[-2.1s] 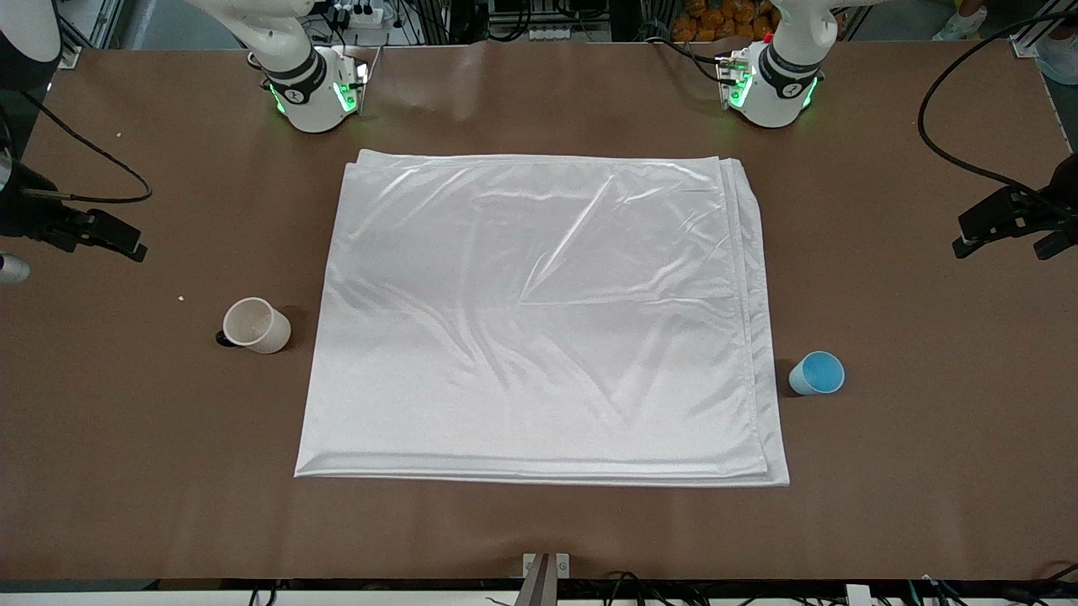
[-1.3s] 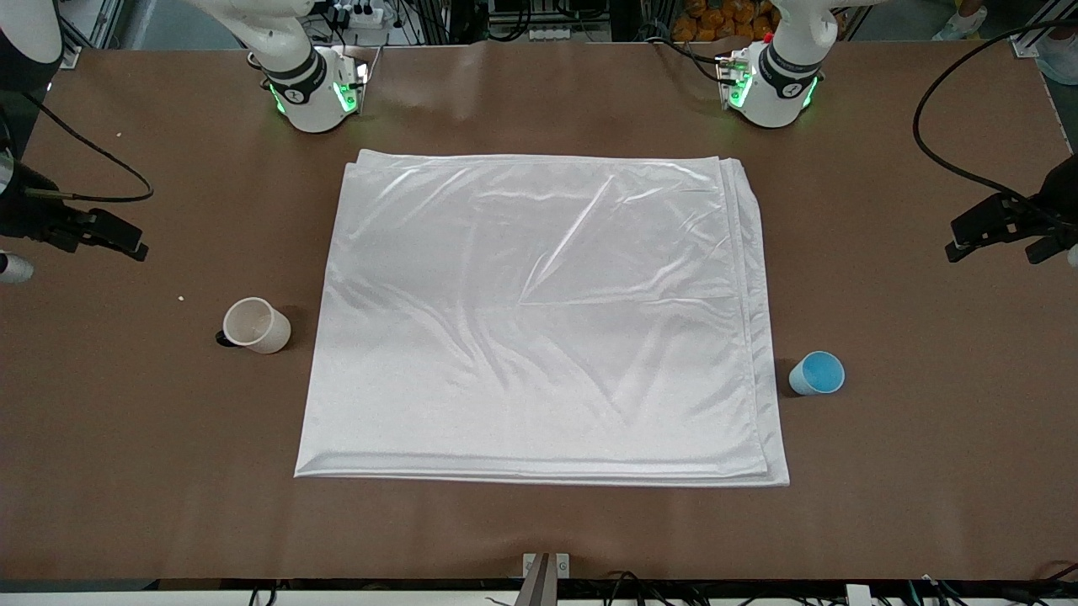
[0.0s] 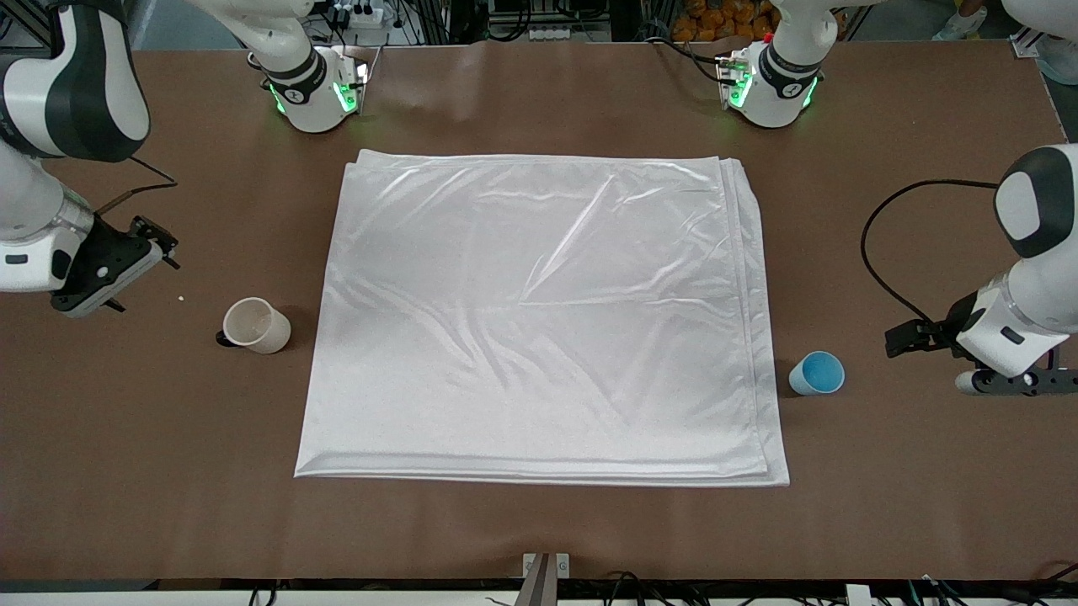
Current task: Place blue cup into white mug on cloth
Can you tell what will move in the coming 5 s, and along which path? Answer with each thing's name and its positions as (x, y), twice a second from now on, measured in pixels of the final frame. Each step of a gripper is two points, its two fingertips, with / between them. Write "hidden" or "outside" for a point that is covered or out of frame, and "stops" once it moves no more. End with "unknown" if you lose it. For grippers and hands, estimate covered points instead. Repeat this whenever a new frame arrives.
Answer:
white mug: (256, 325) (256, 325) (256, 325) (256, 325) (256, 325) (256, 325) (256, 325) (258, 324) (269, 319) (280, 315) (324, 301)
robot's left gripper: (890, 353)/(950, 352) (874, 368)/(931, 368) (859, 374)/(912, 373) (846, 380)/(896, 379) (827, 379)/(874, 378) (821, 377)/(867, 376) (817, 379)/(854, 378) (829, 380)/(831, 380) (825, 382)/(827, 382) (819, 385)/(821, 385) (831, 383)/(833, 384)
robot's right gripper: (121, 305)/(172, 266) (149, 323)/(180, 276) (166, 342)/(172, 294) (186, 361)/(180, 316) (192, 362)/(184, 319) (209, 361)/(199, 322) (228, 358)/(217, 320) (235, 352)/(228, 332) (224, 350)/(221, 343) (230, 352)/(228, 344) (283, 325)/(281, 316)

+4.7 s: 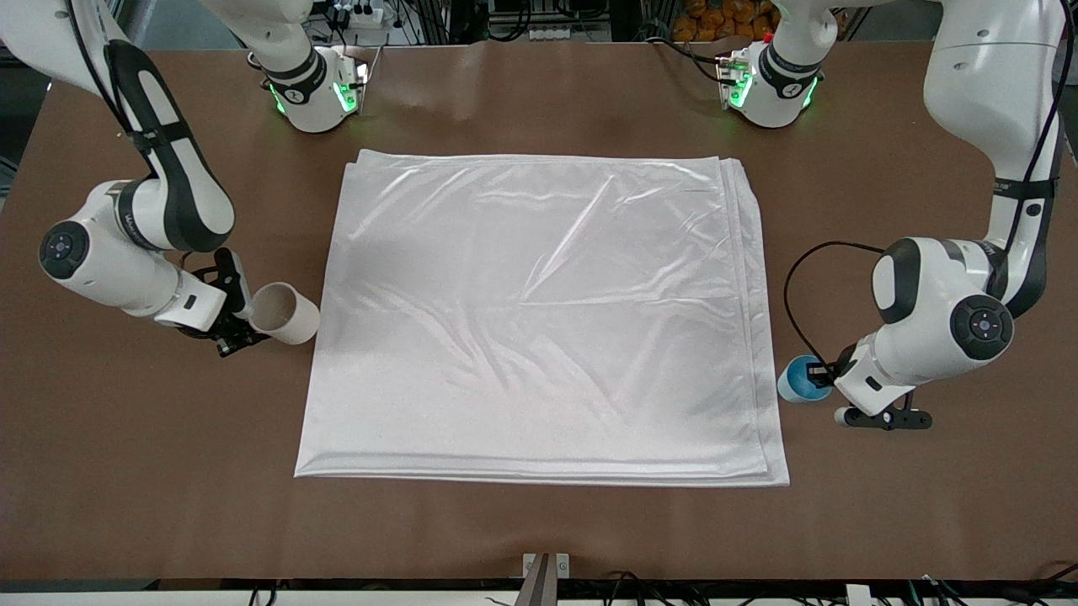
white mug: (285, 313) (350, 293) (414, 275) (464, 271) (492, 277) (511, 285) (516, 293) stops
blue cup: (805, 379) (815, 373) (820, 367) (814, 359) (814, 359) (811, 359) (800, 357) (787, 353) (757, 344) (690, 319) (587, 286)
robot's left gripper: (818, 383)/(820, 383) (837, 385)/(839, 385) (836, 373)/(838, 373) (831, 365)/(833, 366) (832, 365)/(834, 366) (828, 365)/(830, 366) (814, 363)/(817, 364) (807, 361)/(809, 362) (779, 352)/(781, 352) (706, 325)/(709, 325) (603, 285)/(605, 284)
robot's right gripper: (253, 341)/(251, 333) (308, 315)/(307, 306) (381, 288)/(381, 279) (427, 291)/(427, 282) (459, 296)/(459, 287) (476, 300)/(476, 291) (479, 309)/(480, 292) (460, 321)/(462, 279) (389, 309)/(402, 262) (304, 284)/(331, 236) (223, 245)/(269, 201)

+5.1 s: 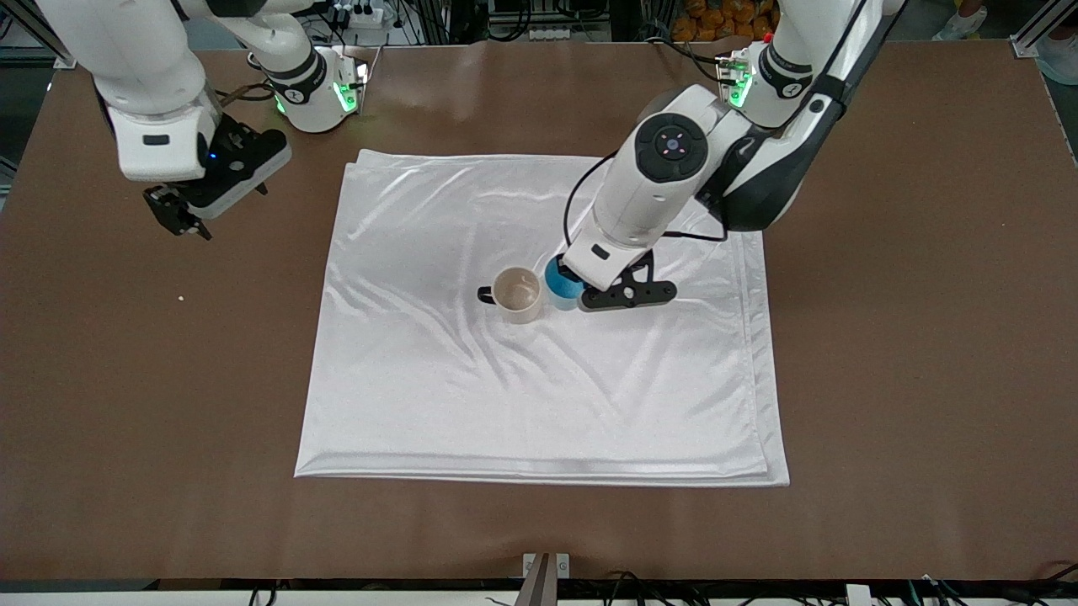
blue cup: (564, 281) (517, 288) stops
robot's left gripper: (585, 283)/(587, 282) (538, 285)/(540, 285) (534, 284)/(536, 283) (528, 276)/(530, 276) (520, 290)/(546, 288) (539, 325)/(591, 317) (674, 345)/(736, 340) (768, 335)/(834, 327) (834, 318)/(901, 307) (862, 312)/(930, 302) (875, 310)/(944, 303)
robot's right gripper: (206, 234)/(258, 192) (134, 228)/(201, 194) (120, 241)/(192, 217) (132, 232)/(201, 229) (113, 227)/(181, 229) (96, 224)/(162, 228) (85, 219)/(151, 225) (69, 215)/(136, 222) (70, 214)/(136, 221) (68, 214)/(134, 221) (61, 213)/(127, 221)

